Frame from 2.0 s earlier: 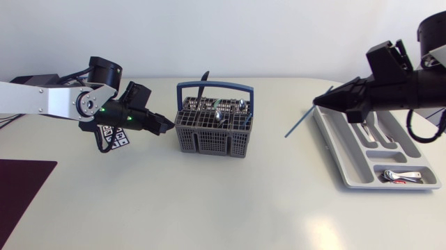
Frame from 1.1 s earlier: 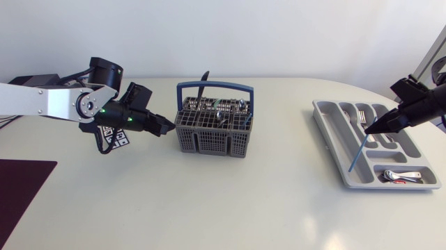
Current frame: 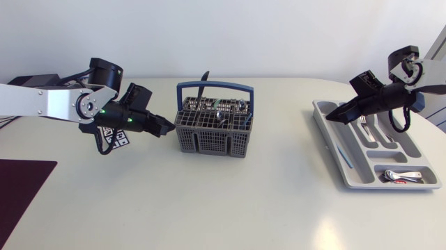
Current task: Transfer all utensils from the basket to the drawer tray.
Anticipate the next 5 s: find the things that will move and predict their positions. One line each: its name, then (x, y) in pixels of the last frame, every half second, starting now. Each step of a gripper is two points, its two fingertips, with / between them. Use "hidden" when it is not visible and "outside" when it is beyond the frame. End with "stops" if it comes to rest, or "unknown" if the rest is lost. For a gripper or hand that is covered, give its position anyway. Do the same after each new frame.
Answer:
thin blue stick: (242, 129) (242, 129) (242, 129) (243, 126) (246, 118) (267, 118) (315, 129) (364, 140) (354, 144) (345, 149) (345, 149)
robot's left gripper: (168, 124)/(176, 127) (168, 124)/(176, 128) (168, 125)/(176, 128) (168, 125)/(176, 129) (168, 125)/(176, 129) (169, 125)/(177, 129) (169, 125)/(177, 129) (170, 126)/(178, 130) (170, 126)/(178, 130) (170, 117)/(178, 122) (204, 120)/(213, 131)
robot's right gripper: (324, 120)/(335, 114) (275, 139)/(284, 125) (242, 136)/(250, 125) (241, 125)/(245, 120) (242, 120)/(242, 120) (259, 94)/(259, 93) (340, 101)/(340, 101) (363, 130)/(363, 130) (346, 130)/(346, 130) (335, 129)/(343, 127) (328, 133)/(341, 129)

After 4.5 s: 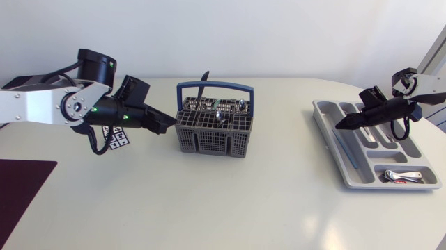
robot's left gripper: (170, 117)/(178, 122) (204, 120)/(213, 131) (220, 127)/(226, 136) (226, 124)/(230, 129) (227, 122)/(228, 123) (227, 117)/(227, 117) (224, 102)/(224, 102) (218, 110)/(222, 114) (218, 118)/(226, 128) (221, 121)/(229, 131) (219, 118)/(225, 125)
robot's right gripper: (335, 129)/(343, 127) (328, 133)/(341, 129) (313, 146)/(327, 139) (311, 145)/(325, 137) (310, 148)/(324, 140) (309, 150)/(322, 142) (307, 151)/(321, 142) (305, 152)/(319, 143) stops

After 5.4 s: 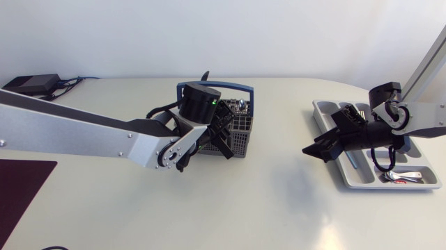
small metal spoon: hidden hidden hidden hidden hidden hidden (238, 123) (239, 125) (239, 128) (258, 135) (305, 148)
robot's left gripper: (222, 116)/(226, 122) (224, 118)/(225, 120) (223, 115)/(223, 115) (221, 105)/(221, 106) (217, 96)/(217, 96) (216, 88)/(217, 88) (227, 96)/(227, 97) (228, 102)/(229, 102) (228, 105)/(229, 106) (225, 87)/(241, 91) (204, 82)/(225, 88)
robot's right gripper: (301, 153)/(314, 143) (301, 153)/(314, 143) (286, 159)/(298, 145) (277, 163)/(288, 147) (276, 166)/(287, 149) (273, 154)/(284, 134) (243, 145)/(257, 121) (232, 131)/(243, 116) (234, 123)/(236, 120) (234, 132)/(234, 132) (296, 151)/(296, 151)

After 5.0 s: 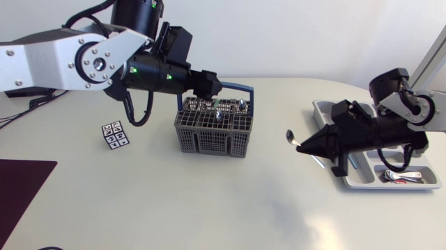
small metal spoon: (305, 148) (385, 167) (395, 173) (402, 177) stops
small metal spoon: (219, 127) (219, 127) (219, 127) (219, 127) (219, 127) (219, 127) (219, 127) (218, 125) (218, 113) (222, 115) (229, 131)
robot's left gripper: (204, 82)/(225, 88) (207, 100)/(225, 107) (207, 101)/(225, 109) (208, 104)/(225, 111) (210, 113)/(226, 119) (213, 109)/(225, 112) (218, 110)/(224, 112) (224, 112)/(225, 112) (224, 91)/(225, 91) (216, 74)/(217, 74) (229, 106)/(229, 106)
robot's right gripper: (296, 151)/(296, 151) (372, 168)/(372, 168) (396, 176)/(396, 176) (401, 168)/(396, 150) (349, 164)/(349, 142) (320, 178)/(320, 154) (311, 180)/(313, 156) (311, 184)/(312, 159) (305, 186)/(306, 160) (296, 180)/(298, 154) (263, 159)/(268, 134)

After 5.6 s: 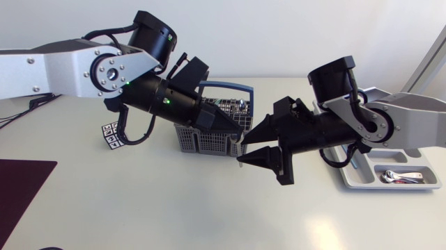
small metal spoon: (238, 149) (238, 152) (281, 154) (335, 155) (384, 159) (409, 170) (404, 177) stops
robot's left gripper: (243, 131)/(243, 132) (243, 133)/(243, 133) (239, 122)/(248, 128) (202, 90)/(220, 96) (187, 95)/(207, 101) (185, 103)/(204, 110) (165, 114)/(184, 120) (159, 115)/(178, 121) (154, 128)/(170, 133) (165, 130)/(180, 134) (173, 137)/(187, 142)
robot's right gripper: (236, 162)/(239, 144) (234, 156)/(235, 152) (237, 161)/(237, 161) (308, 149)/(308, 149) (381, 161)/(381, 161) (400, 171)/(400, 171) (410, 177)/(418, 158) (332, 141)/(344, 118) (269, 124)/(282, 109) (240, 110)/(250, 99) (242, 116)/(245, 112)

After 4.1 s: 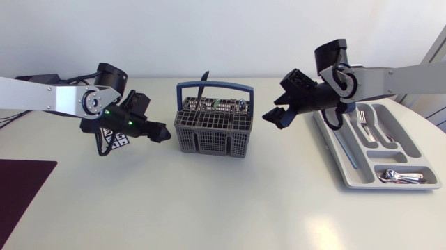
gray cutlery basket with blue handle: (214, 123) (214, 125) (214, 131) (215, 146) (216, 147) (216, 147) (217, 148) (214, 148) (212, 148) stops
robot's left gripper: (157, 132)/(172, 137) (167, 130)/(181, 134) (174, 139)/(187, 145) (170, 145)/(183, 152) (163, 145)/(176, 153) (167, 159)/(172, 162) (181, 174)/(181, 175) (183, 145)/(183, 145) (194, 128)/(194, 128) (167, 128)/(170, 130) (181, 188)/(183, 195)
robot's right gripper: (262, 119)/(275, 104) (239, 111)/(247, 103) (242, 119)/(246, 115) (245, 137)/(248, 133) (267, 138)/(280, 121) (276, 130)/(282, 124) (251, 126)/(252, 126) (257, 147)/(257, 147) (236, 189)/(236, 189) (265, 152)/(269, 146) (254, 119)/(257, 116)

